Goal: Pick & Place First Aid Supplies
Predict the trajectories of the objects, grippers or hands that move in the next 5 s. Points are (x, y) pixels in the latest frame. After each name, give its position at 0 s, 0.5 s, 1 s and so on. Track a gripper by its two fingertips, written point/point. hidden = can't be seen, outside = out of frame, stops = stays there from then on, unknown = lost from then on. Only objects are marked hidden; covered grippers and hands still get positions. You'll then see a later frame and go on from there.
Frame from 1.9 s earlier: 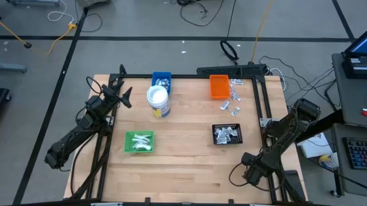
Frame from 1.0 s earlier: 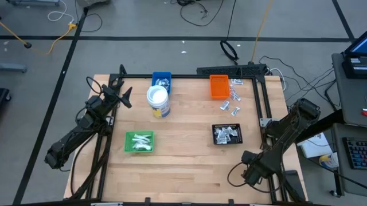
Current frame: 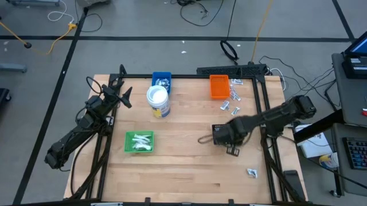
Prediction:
robot's right gripper: (236, 138)/(236, 138) (231, 130)/(231, 130) (226, 130)/(227, 128) (233, 141)/(236, 135) (246, 162)/(249, 156) (250, 175)/(253, 169) (250, 175)/(252, 169) (251, 172)/(251, 172) (250, 167)/(250, 167) (237, 150)/(237, 150) (226, 134)/(226, 134)

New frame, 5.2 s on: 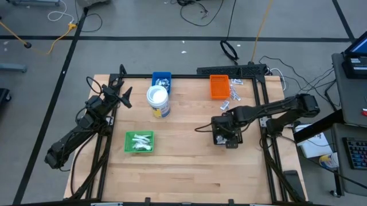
wrapped butterfly bandage: hidden hidden hidden (235, 111) (235, 111) (235, 111) hidden hidden hidden hidden (219, 92)
robot's right gripper: (225, 134)/(224, 134) (220, 131)/(222, 125) (226, 115)/(232, 113) (233, 105)/(240, 106) (235, 105)/(241, 107) (233, 108)/(239, 110) (233, 108)/(234, 109) (232, 102)/(232, 102) (226, 87)/(226, 87) (220, 88)/(220, 88) (217, 87)/(221, 85)

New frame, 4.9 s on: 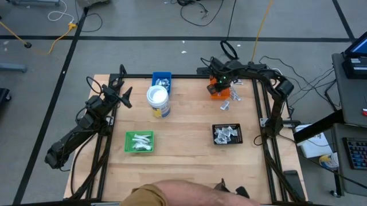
robot's right gripper: (217, 89)/(220, 87) (221, 84)/(226, 82) (229, 87)/(234, 85) (232, 88)/(236, 87) (231, 91)/(235, 90) (231, 92)/(233, 91) (233, 90)/(234, 90) (240, 89)/(240, 89) (236, 81)/(236, 81) (227, 78)/(227, 78) (221, 86)/(221, 86)

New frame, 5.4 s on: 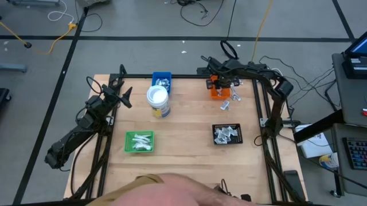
robot's right gripper: (219, 86)/(222, 86) (220, 89)/(225, 88) (220, 100)/(223, 101) (223, 107)/(226, 108) (220, 107)/(223, 108) (221, 107)/(224, 108) (222, 106)/(225, 107) (221, 103)/(223, 104) (220, 104)/(220, 104) (228, 105)/(228, 105) (227, 92)/(227, 92)

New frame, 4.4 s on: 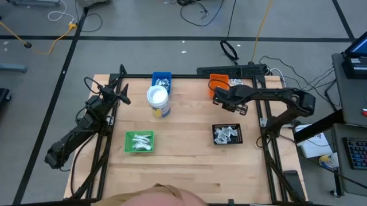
robot's right gripper: (227, 105)/(227, 105) (227, 95)/(227, 95) (223, 86)/(223, 86) (222, 87)/(222, 87) (217, 81)/(223, 80) (221, 86)/(227, 84) (226, 102)/(232, 101) (224, 106)/(230, 104) (222, 106)/(227, 104) (226, 109)/(226, 109) (228, 111)/(228, 111)

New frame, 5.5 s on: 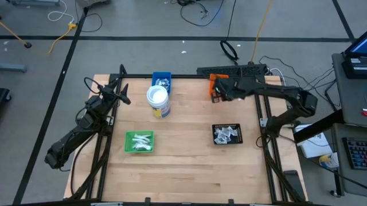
wrapped butterfly bandage: (236, 97) (236, 97) (236, 97) (236, 97) (236, 97) hidden hidden hidden hidden hidden (229, 85)
robot's right gripper: (224, 94)/(224, 94) (220, 87)/(220, 87) (217, 87)/(217, 87) (216, 84)/(221, 83) (228, 94)/(232, 91) (235, 99)/(240, 97) (236, 96)/(240, 93) (237, 96)/(239, 95) (237, 97)/(237, 97) (241, 91)/(241, 91) (230, 82)/(230, 82)

